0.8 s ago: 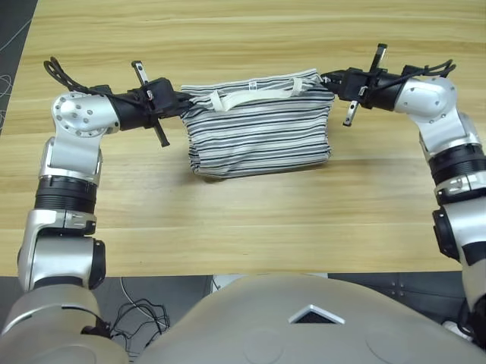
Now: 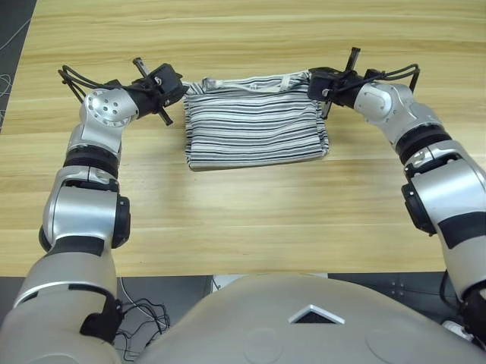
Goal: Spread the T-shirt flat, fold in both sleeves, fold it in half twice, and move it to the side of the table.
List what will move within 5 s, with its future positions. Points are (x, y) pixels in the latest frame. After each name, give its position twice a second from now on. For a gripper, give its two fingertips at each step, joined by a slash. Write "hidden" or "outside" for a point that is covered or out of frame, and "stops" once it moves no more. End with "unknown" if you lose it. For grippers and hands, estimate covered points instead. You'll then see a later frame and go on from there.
black and white striped T-shirt: (255, 121) (255, 119) (255, 118) (262, 129) (261, 171) (260, 173) (260, 173) (260, 173) (259, 172) (259, 172) (256, 170)
left gripper: (188, 86)/(189, 89) (179, 83)/(185, 91) (212, 116)/(215, 129) (251, 137)/(249, 148) (233, 130)/(232, 135) (237, 93)/(233, 99) (232, 150)/(227, 165) (227, 208)/(221, 232) (234, 222)/(229, 242) (244, 225)/(240, 238) (239, 218)/(236, 225)
right gripper: (308, 71)/(309, 77) (317, 55)/(312, 73) (308, 74)/(307, 90) (298, 110)/(298, 119) (286, 206)/(288, 213) (279, 118)/(278, 132) (298, 148)/(300, 164) (316, 177)/(321, 195) (316, 189)/(321, 204) (310, 196)/(315, 206) (312, 197)/(315, 206)

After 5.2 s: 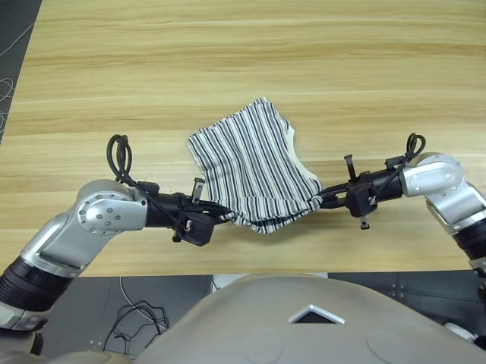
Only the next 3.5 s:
black and white striped T-shirt: (254, 168) (253, 196) (252, 178) (245, 165) (242, 162) (241, 160) (247, 147) (428, 133)
left gripper: (233, 212)/(230, 218) (216, 249)/(214, 257) (211, 187)/(211, 197) (204, 137)/(204, 146) (175, 107)/(180, 120) (142, 72)/(154, 87) (147, 43)/(165, 56) (182, 40)/(198, 44)
right gripper: (315, 195)/(317, 205) (323, 217)/(325, 227) (310, 165)/(311, 175) (294, 136)/(295, 146) (289, 101)/(286, 115) (261, 73)/(255, 92) (248, 99)/(244, 114) outside

